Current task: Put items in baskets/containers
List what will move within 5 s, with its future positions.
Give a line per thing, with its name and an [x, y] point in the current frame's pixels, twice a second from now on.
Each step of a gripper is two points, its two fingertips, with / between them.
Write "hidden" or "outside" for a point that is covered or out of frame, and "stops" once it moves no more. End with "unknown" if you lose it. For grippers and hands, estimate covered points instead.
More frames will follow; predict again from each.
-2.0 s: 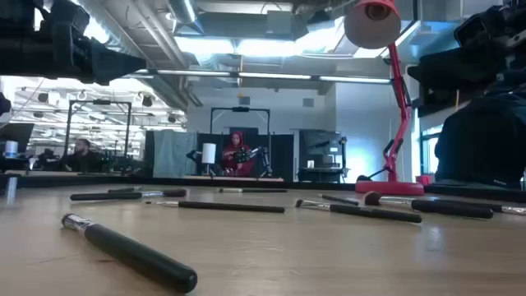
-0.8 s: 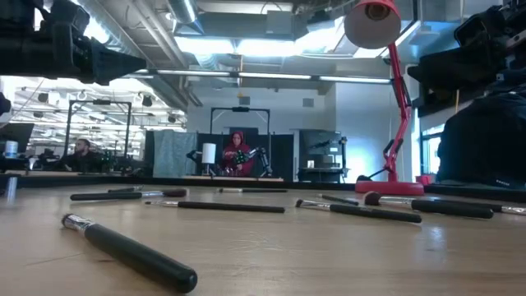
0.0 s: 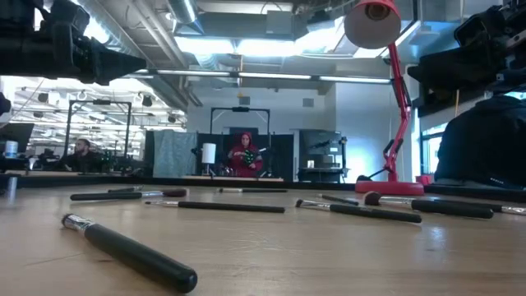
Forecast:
black makeup brush: [251, 191] [251, 191] [251, 191] [251, 191] [251, 191] [251, 191] [251, 191] [246, 161] [294, 101] hidden hidden
robot's left gripper: [146, 64]/[146, 64] [146, 64]/[146, 64] [146, 61]/[146, 61] [141, 51]/[141, 51] [142, 56]/[142, 56] [141, 58]/[141, 58] [140, 60]/[141, 60] [140, 58]/[140, 58] [137, 47]/[138, 47] [123, 4]/[123, 4] outside
robot's right gripper: [415, 70]/[404, 80] [414, 54]/[403, 65] [386, 64]/[387, 74] [302, 77]/[306, 82] [240, 128]/[243, 128] [216, 182]/[217, 180] [220, 197]/[220, 195] [213, 165]/[213, 165] [243, 64]/[243, 64] outside outside

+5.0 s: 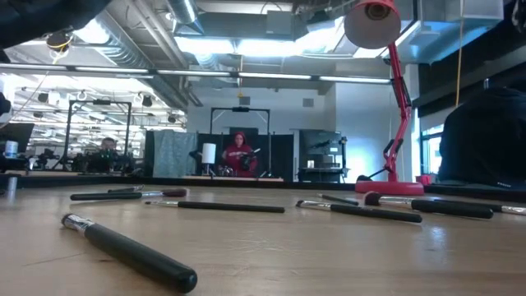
black makeup brush: [483, 207] [483, 207] [483, 207] [483, 207] [483, 207] [482, 207] [479, 202] [477, 130] hidden hidden hidden
robot's left gripper: outside [132, 8]/[132, 8] [139, 15]/[139, 15] [142, 21]/[142, 21] [150, 37]/[150, 37] [158, 47]/[158, 47] [158, 46]/[158, 47] [157, 35]/[157, 35] [157, 30]/[157, 30] [157, 27]/[157, 26] [157, 26]/[157, 26]
robot's right gripper: outside outside outside [471, 111]/[478, 115] outside outside outside outside outside outside outside

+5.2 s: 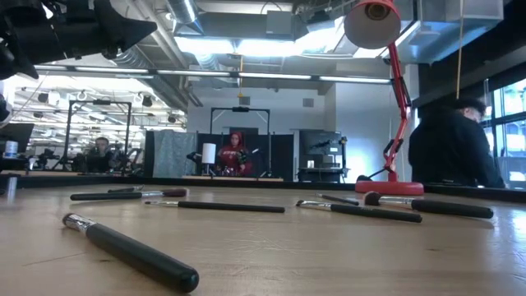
thick black makeup brush: [428, 206] [428, 206] [428, 206] [428, 206] [428, 206] [423, 189] [437, 122] hidden hidden hidden hidden
robot's right gripper: outside outside outside [374, 150]/[382, 152] [363, 197]/[376, 198] [377, 207]/[382, 207] [374, 119]/[375, 120] outside outside outside [385, 94]/[399, 101]

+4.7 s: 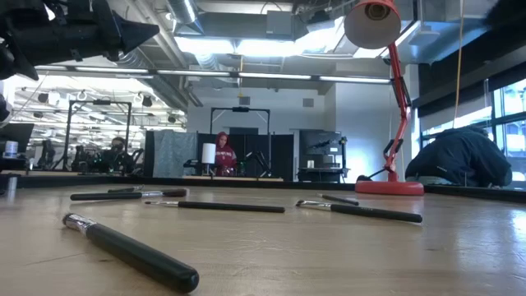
thin black makeup brush: [336, 199] [336, 199] [336, 199] [336, 199] [340, 193] [362, 134] hidden hidden hidden hidden hidden
robot's left gripper: [160, 29]/[160, 29] [159, 29]/[159, 29] [158, 29]/[158, 29] [158, 29]/[158, 29] [158, 28]/[158, 28] [159, 29]/[159, 29] [161, 34]/[161, 34] [162, 38]/[162, 38] [163, 40]/[163, 40] [163, 41]/[163, 41] [164, 45]/[164, 45]
robot's right gripper: outside/[477, 28] [342, 140]/[358, 140] [317, 192]/[328, 191] [308, 190]/[317, 191] [312, 206]/[314, 206] [331, 123]/[331, 123] outside outside outside outside outside

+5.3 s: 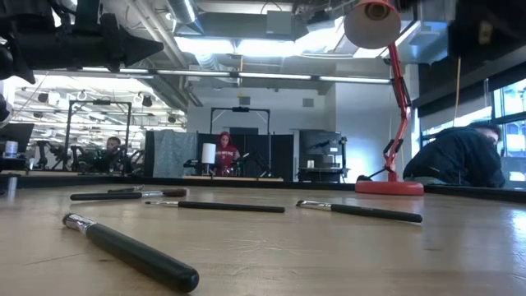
angled black makeup brush: [359, 211] [359, 211] [359, 211] [359, 211] [359, 211] [360, 210] [395, 130] [436, 12] hidden hidden hidden
robot's right gripper: outside outside outside [299, 140]/[306, 144] [294, 206]/[301, 207] [300, 208]/[305, 209] [320, 153]/[320, 153] outside outside outside [236, 49]/[244, 63]

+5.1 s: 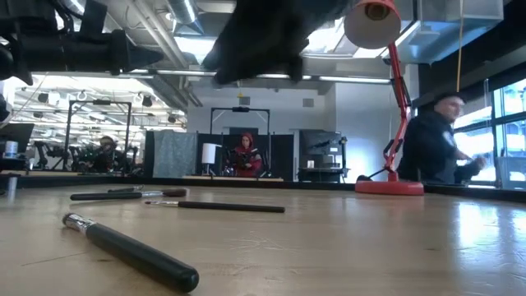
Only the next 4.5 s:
thin black makeup brush: [126, 190] [126, 190] [126, 190] [126, 190] [136, 179] [176, 124] [221, 62] [230, 49] [233, 38] [233, 36]
robot's left gripper: [164, 57]/[164, 57] [166, 85]/[166, 85] [153, 140]/[161, 137] [142, 183]/[153, 184] [142, 188]/[142, 188] [214, 97]/[215, 97] [245, 27]/[245, 27] [257, 19]/[257, 18] outside outside
robot's right gripper: [206, 71]/[216, 83] [198, 153]/[208, 156] [295, 99]/[302, 100] [340, 81]/[346, 80] [339, 81]/[345, 80] [280, 126]/[288, 129] [241, 13]/[245, 33] [241, 22]/[247, 41] [242, 9]/[245, 25] [242, 15]/[243, 17]

